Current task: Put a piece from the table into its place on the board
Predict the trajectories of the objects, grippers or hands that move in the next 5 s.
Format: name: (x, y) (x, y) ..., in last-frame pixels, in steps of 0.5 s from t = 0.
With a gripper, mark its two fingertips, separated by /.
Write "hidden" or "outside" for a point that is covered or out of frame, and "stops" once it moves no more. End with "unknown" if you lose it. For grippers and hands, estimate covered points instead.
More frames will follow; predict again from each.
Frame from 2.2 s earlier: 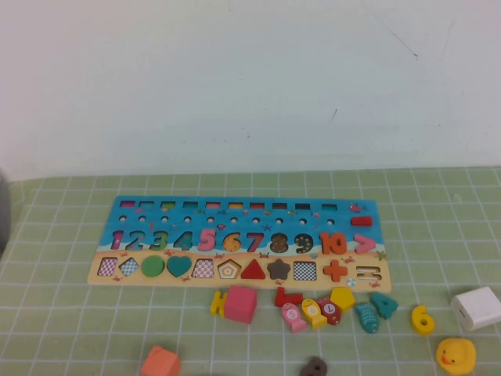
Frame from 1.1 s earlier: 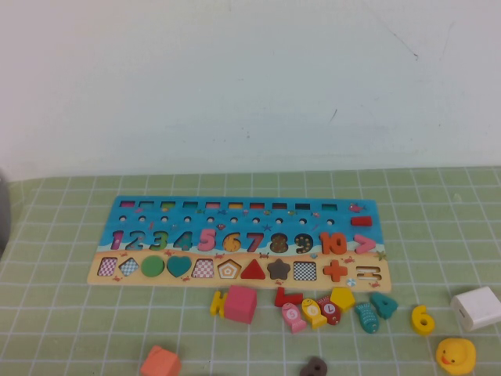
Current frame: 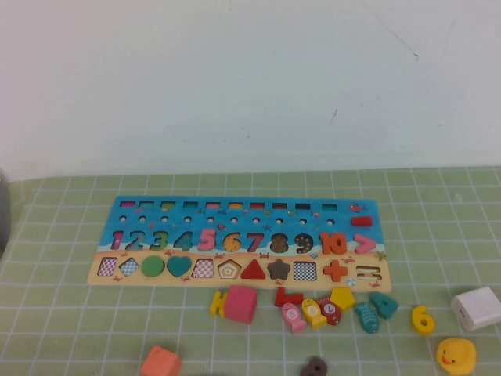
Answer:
yellow number 6 piece: (423, 320) (423, 320) (423, 320) (423, 321) (423, 322) (423, 321) (424, 321) (425, 321) (421, 311) (402, 254) (308, 229)
robot's right gripper: outside outside (475, 304)/(475, 304) (420, 332)/(433, 324) (404, 332)/(427, 324) (414, 322)/(437, 314) (413, 326)/(435, 319) (415, 325)/(433, 319) (414, 321)/(432, 315) (390, 259)/(408, 251) (299, 233)/(315, 226)

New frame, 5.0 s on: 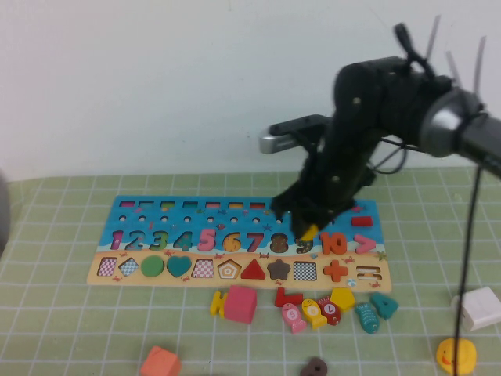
yellow number 6 piece: (308, 229) (274, 232) (240, 235) (229, 237) (232, 242) stops
robot's right gripper: (299, 233)/(315, 226) (232, 234)/(248, 230) (217, 236)/(232, 234) (220, 235)/(235, 233) (224, 242)/(239, 239) (223, 241)/(239, 238) (222, 236)/(240, 234) (224, 229)/(234, 228) (218, 216)/(218, 216) (215, 229)/(215, 229) (218, 233)/(218, 233)

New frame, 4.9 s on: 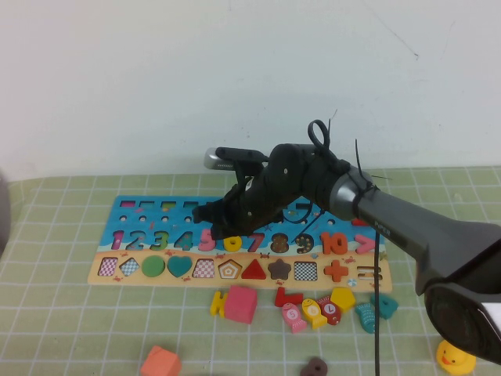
robot's right gripper: (217, 233)/(217, 233) (224, 216)/(224, 216) (227, 180)/(227, 180) (259, 84)/(259, 84) (361, 104)/(361, 104) outside outside outside outside outside outside

